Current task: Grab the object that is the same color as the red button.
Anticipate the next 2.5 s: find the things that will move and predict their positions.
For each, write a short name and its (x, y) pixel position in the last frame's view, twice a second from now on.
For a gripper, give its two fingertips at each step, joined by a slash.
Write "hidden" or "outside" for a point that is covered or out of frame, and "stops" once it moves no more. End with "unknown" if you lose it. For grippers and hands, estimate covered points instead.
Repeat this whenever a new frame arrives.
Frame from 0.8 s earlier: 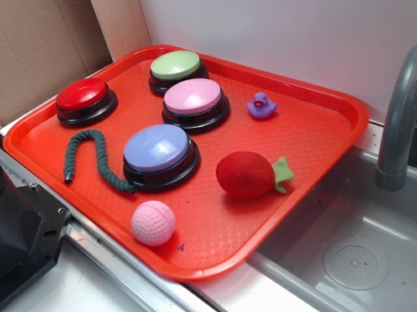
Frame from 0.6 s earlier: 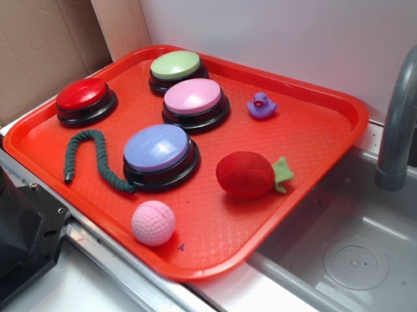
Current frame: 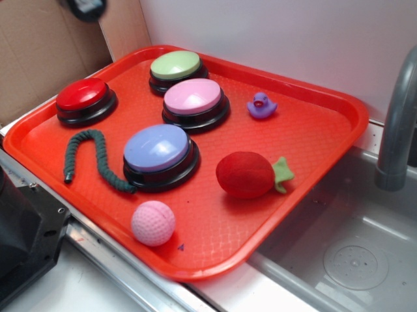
red plush strawberry: (251, 175) (250, 174) (244, 169) (238, 164) (243, 159) (210, 112)
robot's right gripper: (90, 9)/(110, 28) (215, 94)/(241, 131) (245, 162)/(277, 206) (225, 163)/(253, 206) (237, 166)/(264, 201) (208, 128)/(228, 151)

